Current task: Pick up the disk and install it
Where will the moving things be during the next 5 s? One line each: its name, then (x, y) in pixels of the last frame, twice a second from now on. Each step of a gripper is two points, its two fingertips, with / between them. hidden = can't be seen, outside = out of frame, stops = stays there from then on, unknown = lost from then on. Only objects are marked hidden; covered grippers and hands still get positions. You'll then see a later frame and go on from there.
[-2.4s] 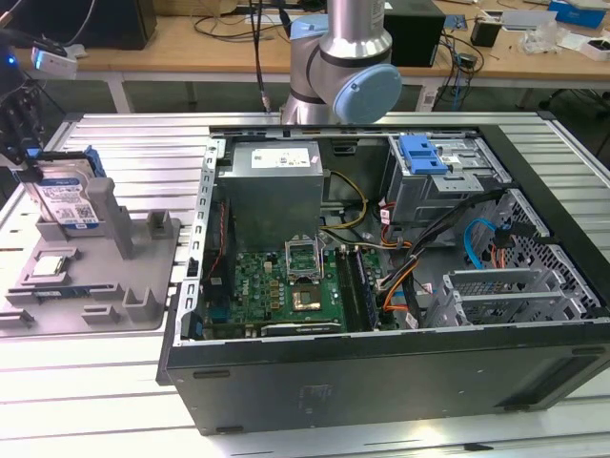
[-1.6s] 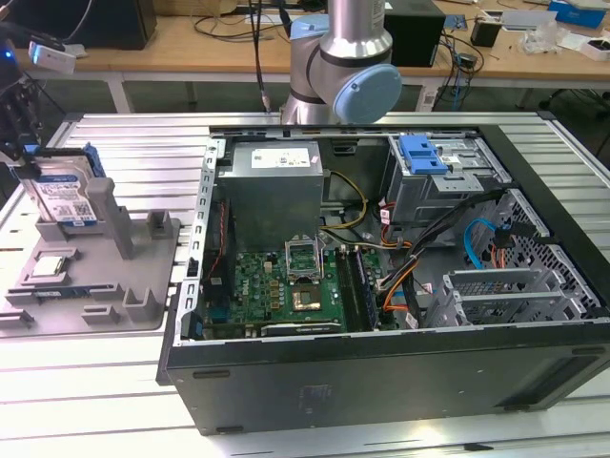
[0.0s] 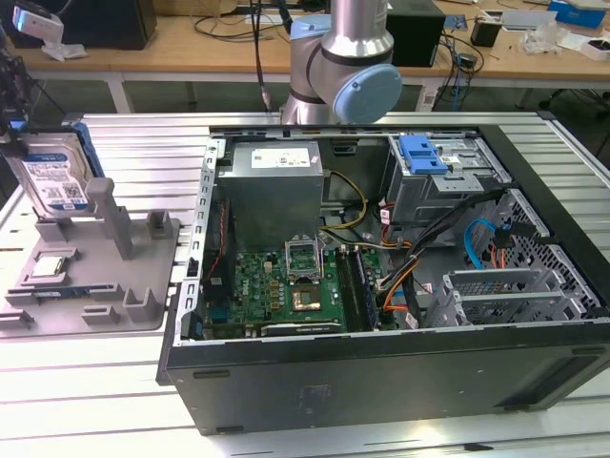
hard disk in blue caddy: (56, 175) (52, 168) (45, 153) (39, 139) (31, 125) (23, 109) (15, 92) (8, 76) (6, 69) stops
gripper: (26, 143)/(18, 155) (22, 135)/(13, 146) (13, 119)/(3, 130) (5, 106)/outside outside outside outside outside outside stops

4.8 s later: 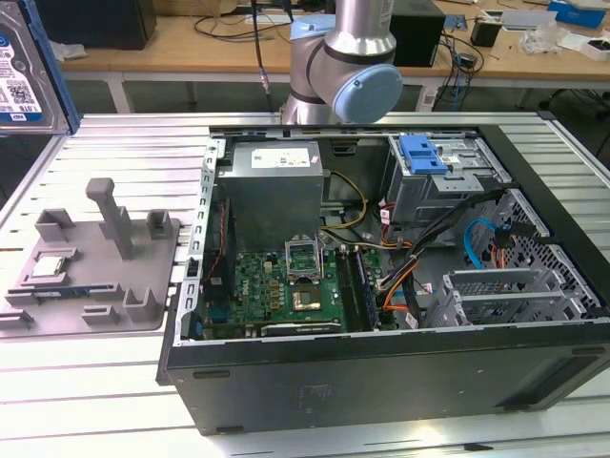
hard disk in blue caddy: (6, 68) (9, 69) (13, 70) (17, 72) (22, 75) (31, 77) (42, 80) (51, 82) (59, 84) (76, 88) (94, 93)
gripper: outside outside outside outside outside outside (6, 35)/outside (16, 35)/(2, 47) (26, 36)/(12, 47) (37, 37)/(24, 49) (58, 40)/(46, 52)

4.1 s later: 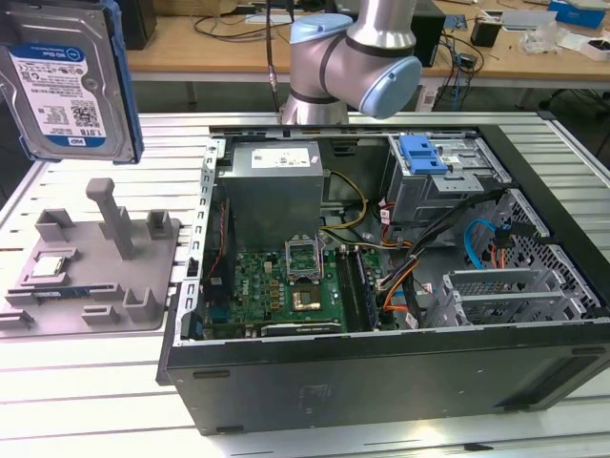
hard disk in blue caddy: (61, 84) (79, 89) (98, 94) (117, 99) (147, 106) (180, 114) (214, 122) (250, 129) (287, 136) (333, 144) (361, 148)
gripper: (27, 36)/(14, 48) (43, 38)/(30, 50) (63, 41)/(51, 54) (87, 46)/(77, 59) (109, 51)/(100, 65) (147, 59)/(140, 74) (190, 67)/(186, 84) (225, 74)/(224, 92) (260, 81)/(261, 100) (310, 89)/(315, 109) (335, 91)/(342, 112)

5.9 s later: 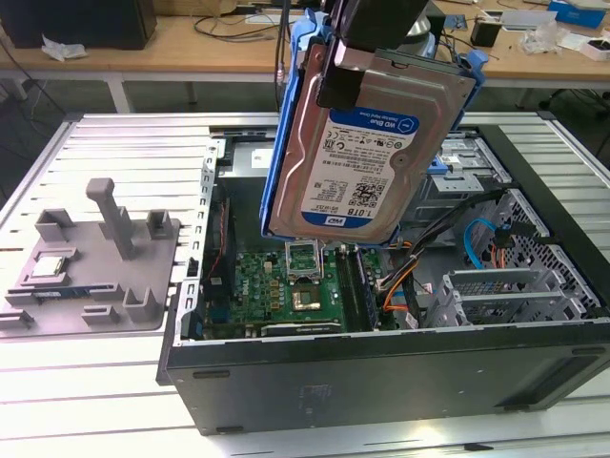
hard disk in blue caddy: (362, 147) (362, 147) (363, 147) (363, 147) (367, 147) (378, 148) (389, 149) (399, 150) (410, 151) (426, 149) (435, 148)
gripper: (335, 91)/(343, 112) (335, 91)/(343, 112) (336, 91)/(343, 112) (336, 91)/(343, 112) (336, 91)/(343, 112) (344, 93)/(353, 114) (355, 95)/(365, 116) (364, 97)/(375, 117) (375, 98)/(388, 118) (393, 100)/(408, 119) (393, 100)/(408, 120)

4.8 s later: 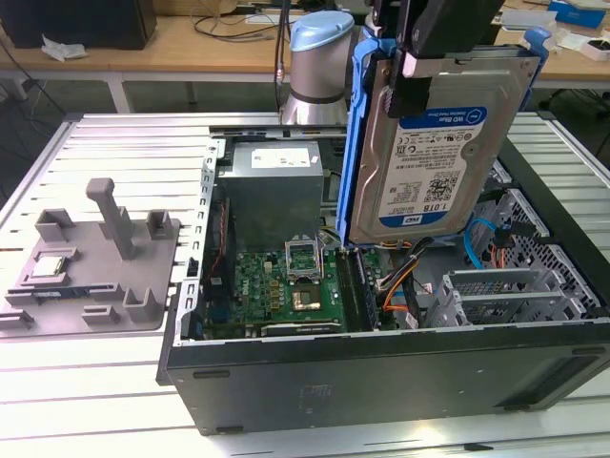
hard disk in blue caddy: (436, 148) (435, 149) (434, 150) (436, 151) (444, 151) (451, 151) (458, 152) (467, 152) (485, 153) (508, 154) (530, 155)
gripper: (393, 100)/(408, 120) (393, 100)/(408, 120) (392, 100)/(405, 120) (392, 101)/(403, 121) (393, 101)/(403, 121) (395, 101)/(406, 122) (412, 102)/(424, 122) (429, 102)/(442, 122) (450, 103)/(465, 124) (468, 104)/(484, 124) (490, 105)/(508, 125)

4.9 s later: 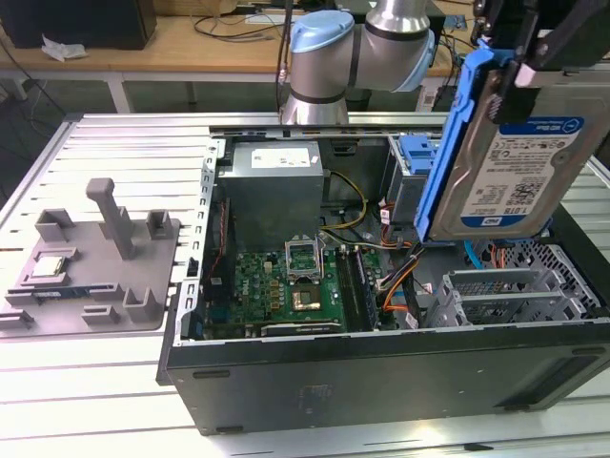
hard disk in blue caddy: (525, 155) (549, 156) (564, 157) (566, 160) (567, 162) (565, 168) (564, 173) (562, 179) (562, 184) (562, 190) (562, 195)
gripper: (485, 105)/(502, 125) (509, 107)/(528, 126) (533, 109)/(554, 128) (532, 111)/(551, 131) (538, 115)/(558, 134) (536, 121)/(555, 140) (534, 128)/(553, 149) (536, 134)/(554, 155) (536, 140)/(555, 162) (536, 145)/(554, 167) (535, 151)/(552, 173)

